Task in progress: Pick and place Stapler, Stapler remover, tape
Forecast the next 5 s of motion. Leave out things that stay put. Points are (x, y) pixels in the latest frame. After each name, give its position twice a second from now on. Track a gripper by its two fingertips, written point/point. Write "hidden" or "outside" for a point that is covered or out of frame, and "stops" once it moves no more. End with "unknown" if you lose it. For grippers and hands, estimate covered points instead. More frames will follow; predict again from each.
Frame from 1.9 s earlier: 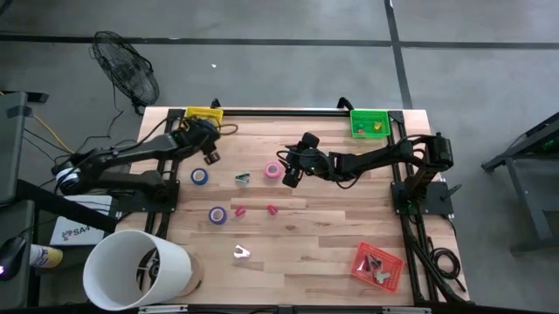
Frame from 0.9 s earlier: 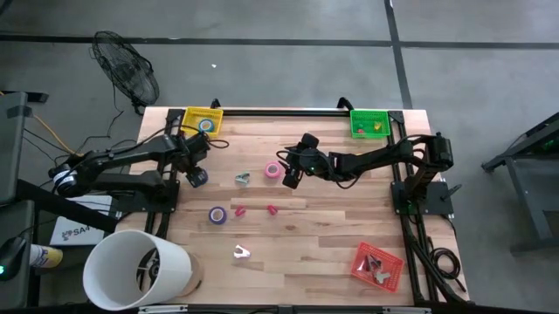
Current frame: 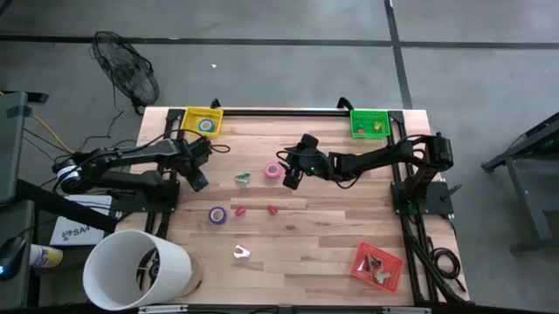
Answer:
blue tape roll: (198, 175) (217, 158) (216, 132) hidden hidden hidden hidden hidden hidden hidden hidden
robot's left gripper: (194, 170)/(196, 173) (215, 151)/(216, 152) (211, 125)/(212, 126) (206, 117)/(208, 118) (200, 113)/(201, 114) (199, 113)/(201, 113) (199, 113)/(204, 115) (198, 112)/(207, 117) (196, 113)/(207, 119) (201, 116)/(211, 122) (206, 119)/(215, 126)

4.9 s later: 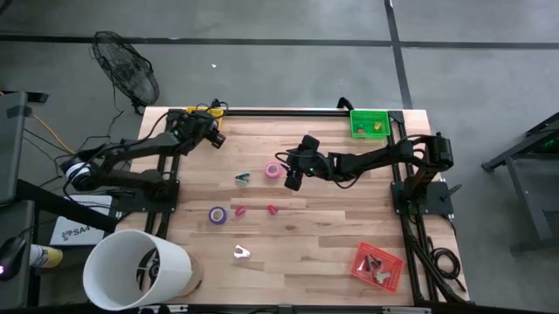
purple tape roll: (218, 215) (218, 215) (218, 215) (218, 215) (218, 215) (217, 215) (214, 213) (219, 201) (223, 169) (211, 141) hidden
robot's left gripper: (205, 117)/(215, 124) (218, 136)/(223, 145) (222, 166)/(222, 177) (223, 185)/(223, 197) (217, 196)/(218, 207) (215, 200)/(216, 212) (214, 201)/(215, 208) (220, 198)/(220, 200) (225, 158)/(226, 160) (206, 129)/(207, 130) (199, 119)/(200, 120)

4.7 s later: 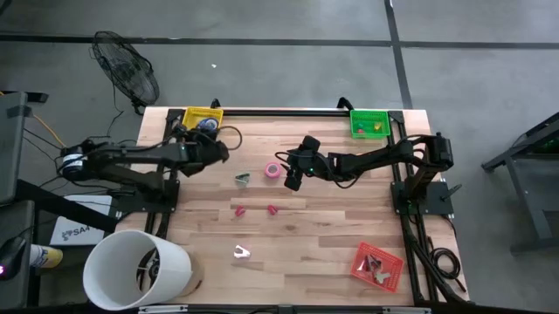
purple tape roll: (204, 133) hidden hidden hidden hidden hidden hidden hidden hidden (197, 121) (197, 121)
robot's left gripper: (199, 124)/(201, 125) (200, 118)/(201, 119) (193, 115)/(194, 115) (190, 115)/(192, 116) (189, 116)/(194, 118) (186, 115)/(196, 119) (192, 110)/(201, 116) (200, 111)/(210, 118) (244, 124)/(250, 135) (256, 138)/(260, 150) (271, 149)/(273, 161)
robot's right gripper: (282, 164)/(287, 152) (282, 164)/(287, 152) (282, 164)/(287, 152) (282, 163)/(287, 152) (282, 164)/(287, 152) (282, 164)/(287, 152) (282, 164)/(287, 152) (282, 164)/(287, 152) (282, 164)/(287, 152) (284, 163)/(289, 151) (291, 152)/(299, 142)

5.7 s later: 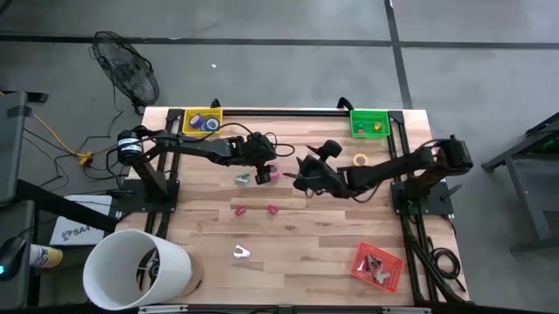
robot's left gripper: (271, 152)/(273, 163) (271, 154)/(274, 165) (271, 152)/(273, 164) (271, 157)/(272, 169) (271, 162)/(271, 165) (259, 144)/(259, 145) (226, 120)/(226, 121) (203, 117)/(204, 118) (193, 119)/(194, 120) (197, 115)/(198, 115) (199, 114)/(200, 115)
robot's right gripper: (298, 156)/(307, 146) (313, 156)/(322, 145) (317, 157)/(325, 146) stops

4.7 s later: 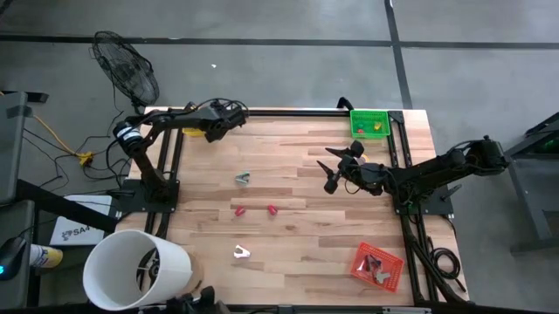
robot's left gripper: (198, 114)/(199, 115) (199, 114)/(201, 115) (201, 114)/(203, 115) (199, 112)/(203, 116) (200, 112)/(206, 117) (209, 113)/(214, 118) (212, 119)/(212, 119) (212, 120)/(212, 120) (203, 117)/(203, 117) stops

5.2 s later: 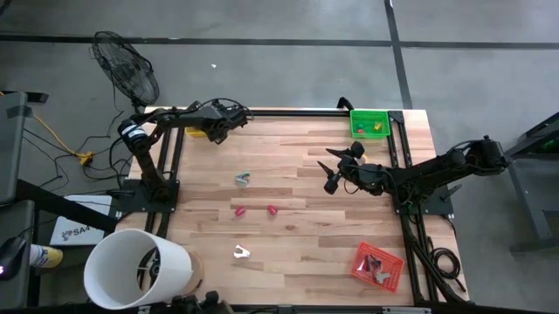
robot's left gripper: (202, 118)/(202, 118) (202, 118)/(202, 118) (222, 125)/(223, 127) (242, 162)/(237, 171) (235, 172)/(230, 181) (235, 172)/(232, 182) (237, 172)/(236, 182) (243, 175)/(242, 184) (242, 176)/(242, 185) (238, 178)/(239, 187) (237, 177)/(239, 189)

